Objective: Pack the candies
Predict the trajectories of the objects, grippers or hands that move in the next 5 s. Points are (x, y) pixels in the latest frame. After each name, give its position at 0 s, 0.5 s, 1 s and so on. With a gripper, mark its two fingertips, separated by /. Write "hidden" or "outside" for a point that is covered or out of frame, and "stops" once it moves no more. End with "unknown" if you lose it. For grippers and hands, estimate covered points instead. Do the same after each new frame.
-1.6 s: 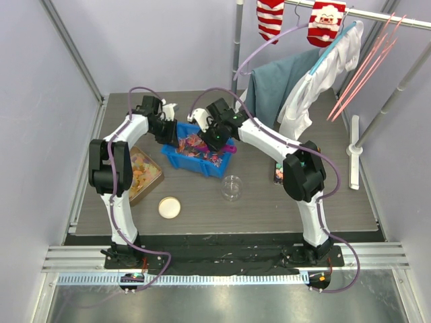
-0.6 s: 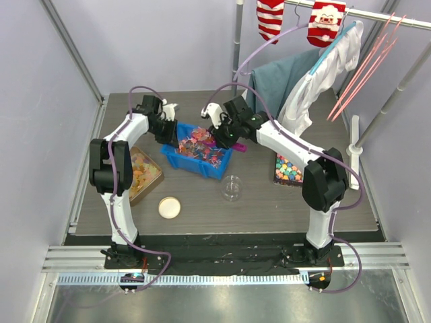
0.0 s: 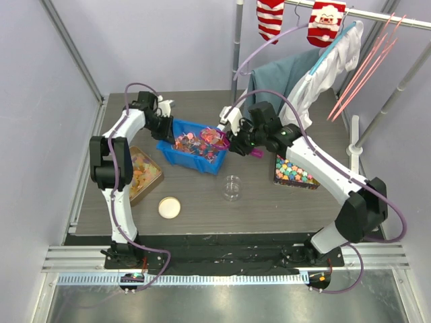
blue plastic bin: (193, 146) (188, 145) (186, 144) (185, 145) (184, 146) (184, 148) (184, 149) (185, 151) (192, 154) (196, 155) (196, 153)
magenta scoop: (229, 143) (243, 161) (255, 175) (262, 183) (264, 184) (262, 183) (259, 177) (248, 161) (233, 152) (227, 143) (227, 136)
robot's left gripper: (172, 143)/(175, 143) (166, 140)/(168, 141) (165, 141)/(168, 141) (164, 141)/(167, 142) (164, 142)/(166, 142) (164, 144)/(166, 144) (164, 146)/(166, 146) (165, 147)/(168, 147) (172, 150)/(175, 150) (179, 153)/(181, 153) (181, 154)/(182, 153)
robot's right gripper: (230, 148)/(233, 143) (245, 165)/(247, 159) (257, 180)/(259, 174) (265, 190)/(267, 184) (264, 188)/(266, 182) (263, 187)/(265, 181) (262, 184)/(263, 178) (250, 162)/(252, 156) (232, 152)/(233, 147) (229, 142)/(231, 136) (229, 143)/(231, 137)

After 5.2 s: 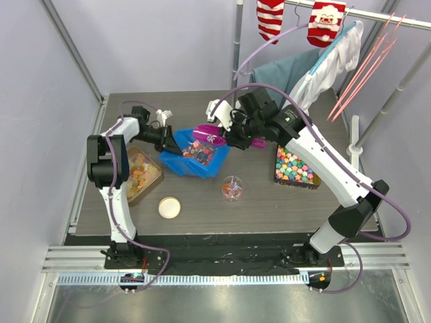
magenta scoop: (227, 138) (226, 139) (225, 145) (228, 149) (226, 156) (220, 159) (213, 160) (205, 160) (203, 161) (205, 158) (208, 152)
robot's left gripper: (181, 153)/(182, 153) (177, 161)/(178, 161) (172, 149)/(173, 149) (168, 146)/(170, 146) (173, 146)/(175, 147) (173, 144)/(176, 145) (175, 147)/(178, 148) (175, 149)/(177, 149) stops
robot's right gripper: (229, 143)/(231, 137) (227, 145)/(229, 138) (227, 149)/(229, 143) (230, 153)/(232, 147) (228, 158)/(230, 152) (222, 163)/(224, 158) (217, 166)/(219, 161) (206, 168)/(207, 163) (201, 168)/(203, 164) (203, 165)/(205, 160) (206, 155)/(209, 150)

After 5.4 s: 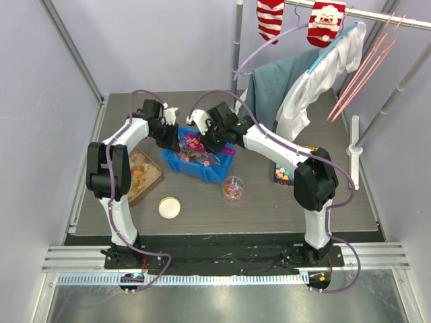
blue plastic bin: (198, 154) (196, 153) (194, 152) (192, 150) (190, 149) (189, 149) (189, 149) (189, 149) (188, 149) (190, 149) (193, 149)
magenta scoop: (209, 146) (215, 147) (223, 145) (242, 162) (258, 177) (265, 185) (263, 180) (260, 173) (233, 146) (225, 151) (221, 154)
robot's left gripper: (178, 150)/(180, 150) (176, 149)/(178, 149) (174, 149)/(176, 149) (171, 147)/(174, 147) (169, 147)/(171, 147) (168, 147)/(170, 147) (168, 147)/(170, 147) (168, 147)/(170, 147) (166, 146)/(169, 146) (169, 145)/(171, 145) (172, 142)/(174, 143)
robot's right gripper: (207, 150)/(210, 145) (217, 154)/(220, 149) (225, 150)/(228, 145) (246, 162)/(248, 156) (262, 183)/(263, 177) (267, 191)/(269, 185) (264, 184)/(266, 179) (263, 177)/(264, 171) (233, 150)/(235, 144) (227, 155)/(228, 149) (224, 158)/(224, 152)

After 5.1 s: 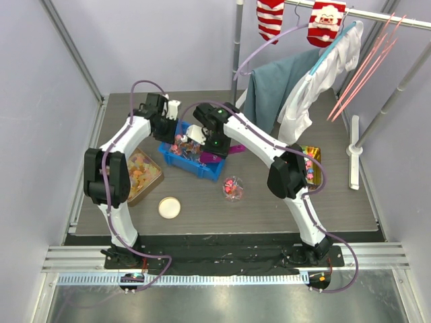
magenta scoop: (221, 154) (212, 155) (204, 156) (208, 151) (215, 144) (223, 141) (236, 148) (254, 171) (265, 182) (268, 184) (265, 181)
robot's right gripper: (223, 158)/(224, 152) (209, 159)/(210, 154) (204, 160)/(206, 155) (208, 154)/(211, 149) (215, 147)/(218, 142) (225, 145)/(229, 141) (235, 151)/(238, 146) (256, 176)/(258, 170) (269, 189)/(271, 184) (269, 189)/(270, 183) (270, 185)/(271, 179)

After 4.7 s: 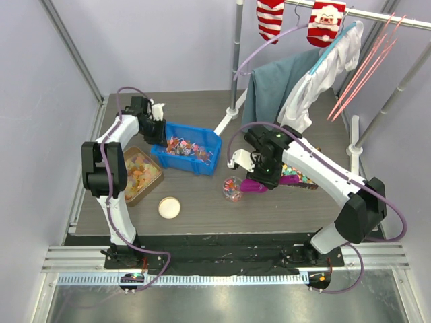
blue plastic bin: (186, 148) (186, 148) (186, 148) (186, 148) (186, 148) (183, 146) (175, 140) (174, 139) (175, 140) stops
magenta scoop: (267, 183) (263, 179) (260, 193) (258, 186) (257, 165) (255, 155) stops
robot's left gripper: (165, 146)/(167, 146) (165, 145)/(167, 146) (165, 145)/(167, 146) (165, 146)/(167, 146) (162, 145)/(171, 145) (158, 135)/(167, 136) (149, 126)/(159, 127) (150, 122)/(164, 123) (153, 137)/(167, 145) (165, 185)/(170, 200) (162, 199)/(163, 216)
robot's right gripper: (270, 187)/(271, 182) (265, 184)/(266, 178) (264, 198)/(265, 192) (260, 194)/(260, 188) (259, 167)/(262, 161) (255, 159)/(259, 155) (256, 160)/(260, 156) (252, 163)/(260, 156) (243, 151)/(251, 141) (243, 162)/(248, 151) (245, 172)/(249, 161)

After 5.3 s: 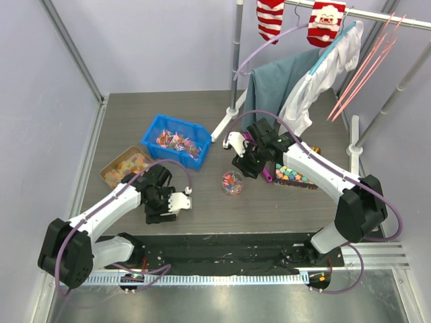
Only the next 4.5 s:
round gold and cream lid: (169, 207) hidden hidden hidden (194, 171) (199, 161) (210, 148) (215, 147) (217, 153) (218, 160)
robot's left gripper: (159, 206)/(159, 223) (162, 204)/(162, 219) (163, 209)/(162, 219) (164, 212)/(164, 213) (187, 194)/(187, 194) (195, 164)/(195, 164) (208, 156)/(208, 156) (212, 157)/(212, 157) (212, 162)/(212, 162) (214, 169)/(214, 169)
robot's right gripper: (245, 175)/(249, 164) (245, 175)/(250, 165) (246, 176)/(250, 165) (246, 175)/(251, 164) (247, 172)/(251, 161) (246, 163)/(254, 144) (241, 154)/(249, 130) (229, 154)/(229, 128) (231, 152)/(231, 126) (233, 149)/(230, 123)

